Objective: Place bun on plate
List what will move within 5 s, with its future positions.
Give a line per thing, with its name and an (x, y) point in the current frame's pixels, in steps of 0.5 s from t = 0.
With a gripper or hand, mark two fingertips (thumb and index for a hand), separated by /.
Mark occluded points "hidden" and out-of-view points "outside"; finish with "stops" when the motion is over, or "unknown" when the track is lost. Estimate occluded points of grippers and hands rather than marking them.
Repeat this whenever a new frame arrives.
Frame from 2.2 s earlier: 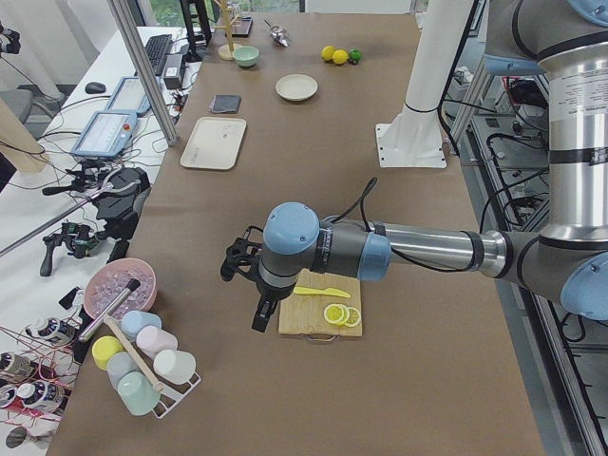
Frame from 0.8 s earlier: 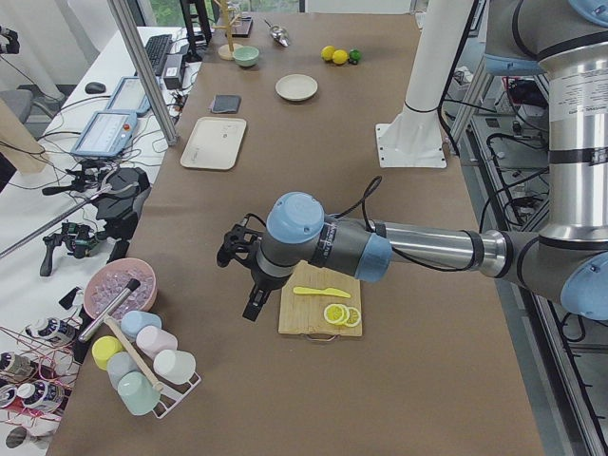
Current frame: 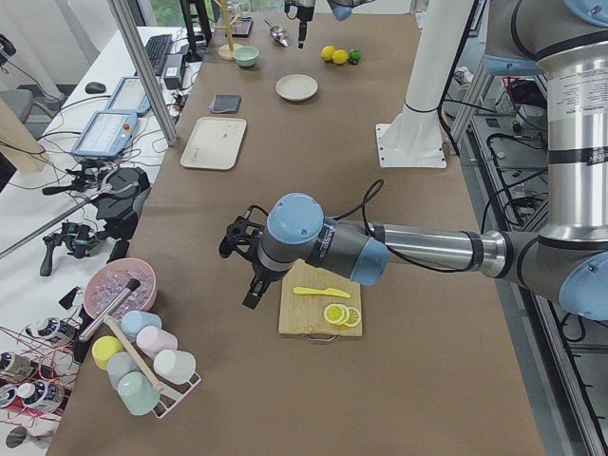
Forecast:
round cream plate: (296, 87) (296, 87) (297, 92) (299, 106) (302, 121) (308, 132) (313, 141) stops
small pale bun: hidden hidden hidden hidden hidden hidden hidden (320, 256) (321, 255) (322, 255) (319, 236)
hand on the right: outside outside outside outside outside outside outside outside outside (94, 36)/(99, 36) (110, 41)/(115, 41)
robot's left gripper: (251, 300)/(268, 268) (250, 298)/(268, 267) (249, 297)/(267, 265) (247, 296)/(266, 265) (247, 296)/(265, 264) (250, 289)/(265, 257) (267, 270)/(274, 240) (289, 260)/(291, 234) (306, 269)/(308, 247) (312, 267)/(316, 249) (313, 246)/(313, 242)
robot's right gripper: (300, 47)/(299, 40) (301, 77)/(302, 69) (302, 82)/(304, 76) (300, 87)/(300, 87) (305, 106)/(305, 106) (317, 122)/(317, 122) (309, 117)/(312, 111) (289, 77)/(292, 70) (282, 36)/(282, 28) (284, 16)/(283, 7) (290, 8)/outside

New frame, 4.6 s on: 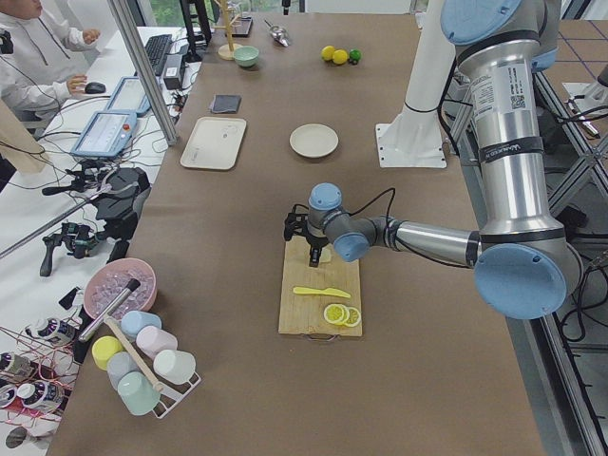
small pale bun: (322, 255) (319, 231) hidden hidden (303, 142) stops
hand on the left: (84, 78)/(87, 82) (83, 79)/(87, 83) (80, 78)/(83, 82) (78, 76)/(82, 80) (82, 71)/(87, 75) (89, 80)/(95, 80) (92, 82)/(99, 84) (94, 84)/(102, 87) (94, 84)/(102, 87) (91, 84)/(99, 87) (84, 83)/(90, 85)
hand on the right: (94, 36)/(99, 36) (114, 42)/(119, 42) (118, 44)/(123, 45) (119, 46)/(123, 47) outside (117, 54)/(123, 54) (118, 55)/(125, 56) (117, 54)/(123, 56) (109, 51)/(115, 53) (115, 43)/(121, 43) (147, 23)/(152, 22)
robot's left gripper: (313, 266)/(316, 250) (311, 237)/(311, 234) (300, 176)/(300, 174) (304, 145)/(303, 143) (310, 144)/(309, 133) (301, 149)/(299, 130) (266, 199)/(272, 177) (244, 296)/(259, 267) (267, 366)/(280, 327) (272, 375)/(283, 334) (283, 377)/(294, 337)
robot's right gripper: (285, 14)/(284, 5) (292, 6)/outside outside outside outside outside (316, 0)/outside stops

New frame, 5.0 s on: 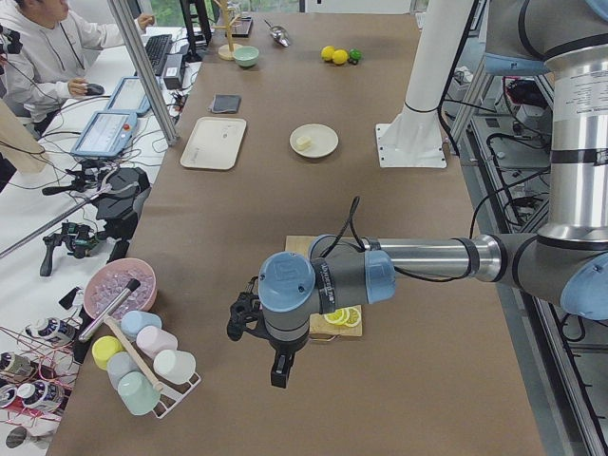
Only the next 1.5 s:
hand on the right: (148, 22)/(154, 21) (155, 34)/(164, 31) stops

